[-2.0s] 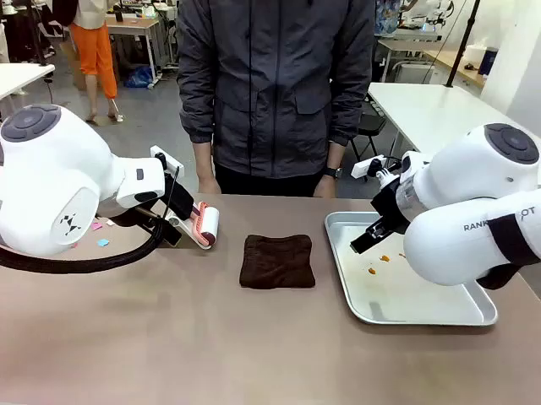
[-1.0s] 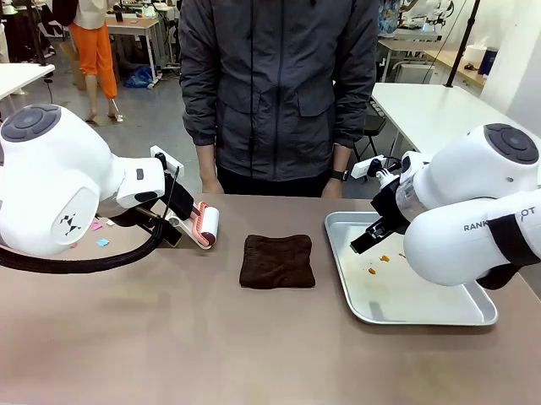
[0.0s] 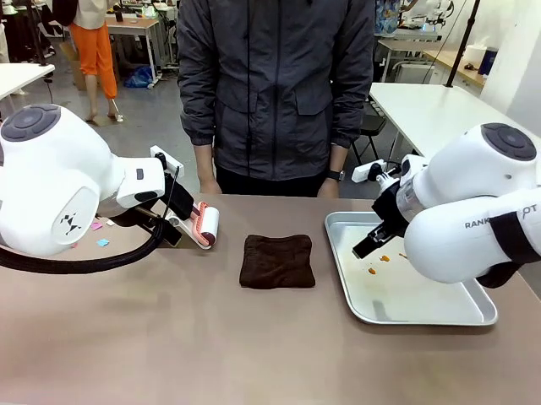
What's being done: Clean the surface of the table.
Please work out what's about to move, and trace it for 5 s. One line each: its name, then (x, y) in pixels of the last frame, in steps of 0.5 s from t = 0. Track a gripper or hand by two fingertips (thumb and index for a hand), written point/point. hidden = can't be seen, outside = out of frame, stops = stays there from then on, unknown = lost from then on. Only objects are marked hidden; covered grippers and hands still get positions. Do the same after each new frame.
robot's left gripper: (176, 244)/(146, 225) (167, 252)/(134, 242) (109, 203)/(98, 211) outside outside outside (6, 152)/outside (86, 146)/(60, 161) (131, 147)/(97, 164) (159, 152)/(123, 174) (160, 152)/(123, 174)
robot's right gripper: (382, 233)/(354, 251) (406, 252)/(374, 258) (447, 241)/(434, 221) outside outside outside outside (464, 179)/(440, 160) (374, 235)/(334, 220) (338, 268)/(297, 257) (338, 268)/(297, 258)

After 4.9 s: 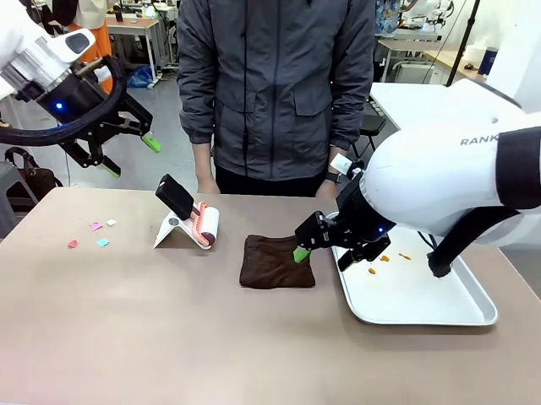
lint roller with black handle: (189, 210) (189, 210) (189, 210) (189, 210) (189, 210) (189, 210) (189, 210) (189, 210) (190, 210) (190, 209) (199, 200)
brown cloth: (277, 262) (277, 262) (277, 262) (277, 262) (277, 262) (277, 262) (277, 262) (277, 262) (276, 263) (276, 263) (289, 254)
robot's left gripper: (159, 152)/(123, 174) (174, 155)/(140, 175) (179, 173)/(146, 188) (191, 184)/(159, 199) (191, 186)/(159, 200) (191, 186)/(159, 200) (186, 193)/(169, 200) (178, 197)/(173, 199) (182, 194)/(174, 197) (182, 193)/(174, 196) (184, 189)/(176, 192)
robot's right gripper: (339, 268)/(298, 257) (322, 248)/(283, 238) (305, 240)/(269, 231) (316, 246)/(280, 241) (314, 249)/(278, 245) (315, 250)/(279, 246) (306, 257)/(290, 256) (299, 257)/(293, 257) (296, 256)/(294, 256) (296, 256)/(294, 256) (298, 239)/(296, 238)

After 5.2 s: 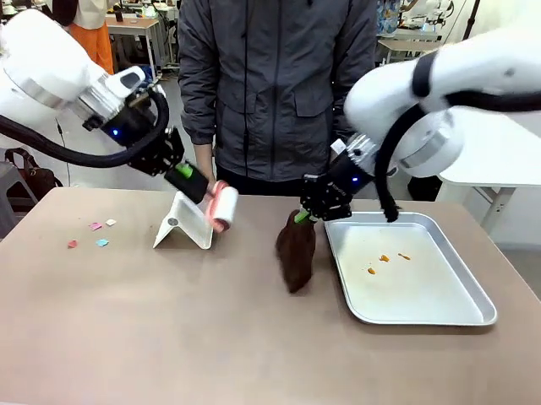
lint roller with black handle: (203, 195) (183, 163) (120, 173) (62, 189) (64, 195) (63, 213) hidden hidden hidden hidden hidden
brown cloth: (296, 250) (318, 243) (336, 229) (349, 216) (349, 218) (371, 229) (439, 226) (508, 222) (535, 220) stops
hand on the right: outside (316, 203)/(323, 213) (316, 203)/(322, 213) (315, 202)/(322, 212) (314, 202)/(321, 212) (315, 202)/(321, 212) (315, 202)/(322, 212) (315, 202)/(322, 212) (316, 202)/(323, 212) (311, 195)/(314, 205) (302, 184)/(299, 193)
robot's left gripper: (189, 180)/(182, 184) (173, 142)/(169, 149) (92, 147)/(94, 157) (34, 187)/(38, 198) (37, 187)/(40, 197) (9, 199)/(11, 209) outside outside outside outside outside
robot's right gripper: (299, 226)/(297, 224) (315, 214)/(314, 212) (350, 196)/(351, 192) (363, 185)/(364, 181) (359, 185)/(360, 182) (388, 196)/(388, 193) (497, 170)/(498, 166) outside outside outside outside

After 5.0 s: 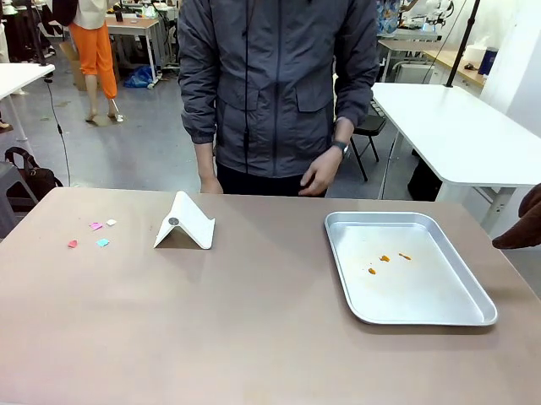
brown cloth: (534, 219) (532, 216) (530, 212) (527, 208) (475, 200) (442, 233) (431, 247) (413, 253) (394, 258) (384, 265) (395, 261)
hand on the left: (222, 197)/(213, 207) (223, 198)/(214, 207) (225, 198)/(215, 208) (226, 198)/(216, 208) (224, 198)/(215, 208) (223, 197)/(214, 208) (221, 197)/(213, 208) (219, 197)/(210, 208) (212, 197)/(204, 209) (201, 198)/(194, 211) (201, 201)/(194, 213)
hand on the right: (302, 184)/(299, 193) (322, 179)/(328, 192) (342, 174)/(357, 192) (362, 170)/(386, 191) (358, 169)/(382, 190) (354, 168)/(379, 189) (352, 168)/(376, 190) (346, 169)/(365, 189) (332, 178)/(343, 193) (316, 195)/(322, 202) (317, 197)/(323, 206)
robot's right gripper: outside outside outside outside (483, 165)/(482, 163) (449, 207)/(447, 206) (430, 235)/(428, 234) (401, 242)/(399, 241) (375, 258)/(373, 258) (371, 280)/(369, 280) (382, 270)/(380, 270)

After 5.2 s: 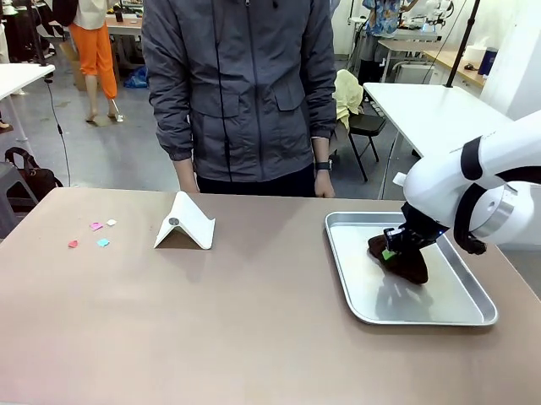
brown cloth: (400, 259) (404, 256) (385, 245) (401, 228) (448, 218) (465, 217) stops
hand on the left: (200, 202)/(194, 213) (209, 198)/(202, 208) (223, 197)/(215, 207) (228, 197)/(219, 207) (228, 197)/(219, 207) stops
hand on the right: (317, 197)/(323, 208) (315, 201)/(322, 211) (323, 202)/(329, 212) (328, 202)/(334, 213) (326, 202)/(332, 213) stops
robot's right gripper: (386, 260)/(384, 260) (394, 255)/(392, 254) (378, 232)/(376, 231) (396, 208)/(396, 205) (477, 187)/(477, 183) stops

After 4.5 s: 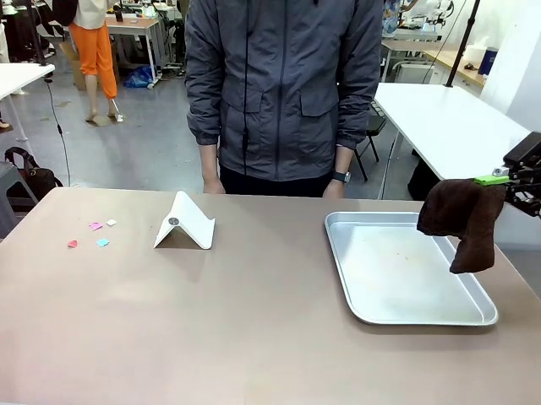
lint roller with black handle: hidden hidden hidden (16, 237) (26, 241) (42, 240) (60, 236) (74, 236) (67, 233) (29, 226) hidden
red paper scrap: (73, 244) (73, 244) (73, 244) (73, 244) (73, 244) hidden hidden hidden (104, 220) (67, 207) hidden
robot's left gripper: outside outside outside outside outside (16, 225)/(8, 231) (46, 224)/(38, 228) (66, 227)/(58, 232) (64, 225)/(57, 230) (16, 215)/(11, 222) outside

